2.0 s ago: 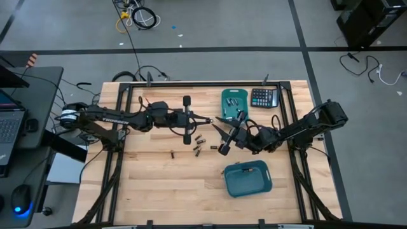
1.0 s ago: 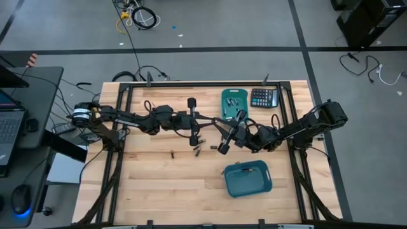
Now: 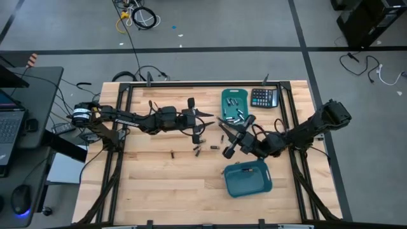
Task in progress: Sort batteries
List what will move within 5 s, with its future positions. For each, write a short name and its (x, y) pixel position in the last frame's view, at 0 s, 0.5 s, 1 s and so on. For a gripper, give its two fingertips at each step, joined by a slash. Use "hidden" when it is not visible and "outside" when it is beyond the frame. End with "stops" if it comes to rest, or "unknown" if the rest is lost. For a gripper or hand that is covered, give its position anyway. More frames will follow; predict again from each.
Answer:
black and copper battery: (219, 122) (233, 140) (237, 157) (242, 167) (245, 175) (248, 182) (250, 186) (251, 189) stops
robot's left gripper: (214, 116)/(215, 122) (213, 114)/(214, 120) (213, 117)/(215, 123) (213, 115)/(214, 121) (214, 117)/(215, 123) (214, 119)/(214, 125) (208, 137)/(208, 143) (197, 137)/(197, 143) (199, 135)/(200, 140) (201, 140)/(202, 145) (201, 139)/(201, 144)
robot's right gripper: (220, 124)/(221, 122) (233, 140)/(234, 139) (236, 159)/(236, 157) (249, 175)/(249, 174) (254, 177)/(253, 176) (253, 181)/(252, 177) (250, 180)/(249, 176) (244, 166)/(243, 162) (241, 143)/(241, 139) stops

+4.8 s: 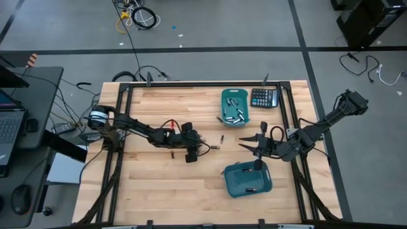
black and copper battery: (201, 142) (201, 142) (204, 141) (207, 141) (211, 140) (219, 137) (217, 142) (216, 148) stops
robot's left gripper: (201, 140)/(202, 145) (201, 139)/(202, 144) (201, 139)/(202, 144) (202, 140)/(202, 141) (211, 139)/(211, 140) (219, 137)/(220, 138) (217, 141)/(217, 143) (216, 148)/(217, 149) (218, 150)/(218, 152) stops
robot's right gripper: (239, 144)/(240, 140) (239, 144)/(240, 140) (239, 144)/(240, 140) (239, 144)/(240, 140) (238, 145)/(238, 141) (225, 148)/(226, 144) (221, 156)/(221, 151) (218, 156)/(220, 146) (216, 156)/(217, 146) (216, 154)/(216, 146) (216, 152)/(216, 149)

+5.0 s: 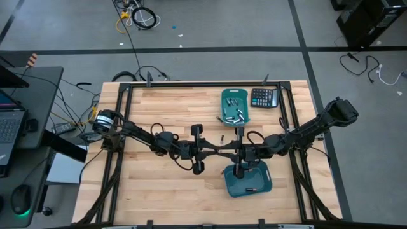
black and copper battery: (217, 151) (218, 149) (218, 143) (227, 150) (240, 164) (253, 181) (256, 184) stops
robot's left gripper: (219, 149)/(219, 153) (219, 144)/(219, 150) (219, 139)/(220, 148) (213, 130)/(218, 139) (199, 120)/(206, 126) (200, 122)/(206, 128) (202, 126)/(207, 133) (196, 119)/(202, 127) (199, 130)/(201, 138) (197, 133)/(198, 140) (195, 137)/(195, 138)
robot's right gripper: (216, 152)/(216, 149) (216, 149)/(216, 146) (217, 144)/(217, 141) (224, 146)/(224, 143) (246, 178)/(246, 177) (253, 183)/(253, 180) (245, 180)/(244, 177) (240, 128)/(240, 126) (240, 134)/(240, 133) (240, 133)/(240, 132) (239, 129)/(239, 129)

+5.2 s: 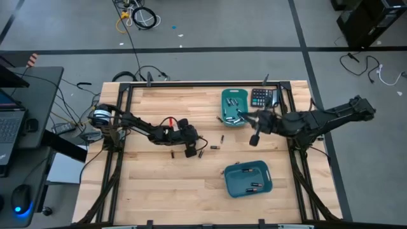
black and copper battery: (198, 137) (204, 135) (210, 132) (213, 131) (213, 130) (213, 128) (213, 129) (214, 126) (230, 137) (247, 160) (250, 168)
robot's left gripper: (197, 137)/(197, 137) (204, 134)/(204, 134) (215, 129)/(215, 129) (214, 131)/(214, 131) (214, 131)/(214, 131) (214, 128)/(214, 129) (214, 128)/(215, 129) (214, 124)/(215, 127) (211, 127)/(213, 134) (208, 123)/(211, 130) (207, 121)/(210, 127)
robot's right gripper: (238, 114)/(238, 114) (234, 126)/(234, 126) (224, 130)/(224, 130) (223, 134)/(223, 131) (217, 132)/(219, 125) (211, 131)/(213, 124) (211, 129)/(212, 124) (211, 125)/(212, 124) (227, 139)/(227, 138) (246, 164)/(246, 163) (254, 179)/(254, 178)

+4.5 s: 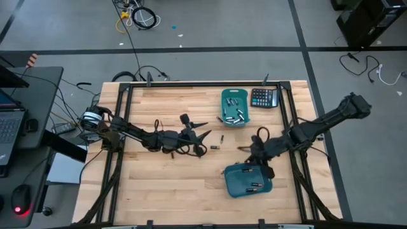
black and copper battery: (247, 160) (250, 168) (252, 176) (253, 179) (246, 185) (240, 186) (234, 185) (230, 184) stops
robot's left gripper: (208, 123)/(211, 130) (207, 121)/(210, 127) (208, 132)/(211, 140) (207, 145)/(210, 152) (206, 145)/(209, 153) (199, 148)/(201, 155) (199, 151)/(202, 158) (199, 152)/(202, 158) (199, 153)/(200, 156) (200, 154)/(201, 155) (205, 153)/(205, 155)
robot's right gripper: (246, 164)/(246, 163) (254, 179)/(254, 178) (252, 181)/(252, 179) (251, 180)/(251, 177) (246, 177)/(246, 172) (234, 160)/(235, 155) (232, 139)/(234, 134) (232, 135)/(235, 131) (232, 136)/(235, 131) (232, 136)/(235, 131) (231, 139)/(233, 134)

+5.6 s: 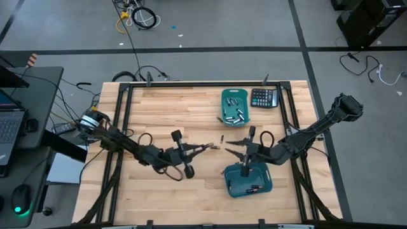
black and copper battery: (209, 146) (204, 155) (206, 154) (207, 150) (209, 147) (210, 144) (209, 142) (216, 145) (235, 161) (247, 175) hidden
robot's left gripper: (204, 146)/(205, 148) (201, 155)/(202, 157) (203, 154)/(203, 156) (205, 148)/(205, 150) (206, 145)/(206, 147) (207, 145)/(207, 146) (207, 138)/(208, 144) (207, 133)/(210, 143) (197, 126)/(202, 133) stops
robot's right gripper: (225, 148)/(227, 143) (218, 163)/(218, 157) (212, 160)/(212, 151) (208, 157)/(209, 143) (205, 147)/(206, 137) (204, 145)/(206, 136) (205, 143)/(205, 140) (211, 141)/(212, 139) (233, 173)/(233, 171) (254, 178)/(254, 177) (259, 180)/(259, 178)

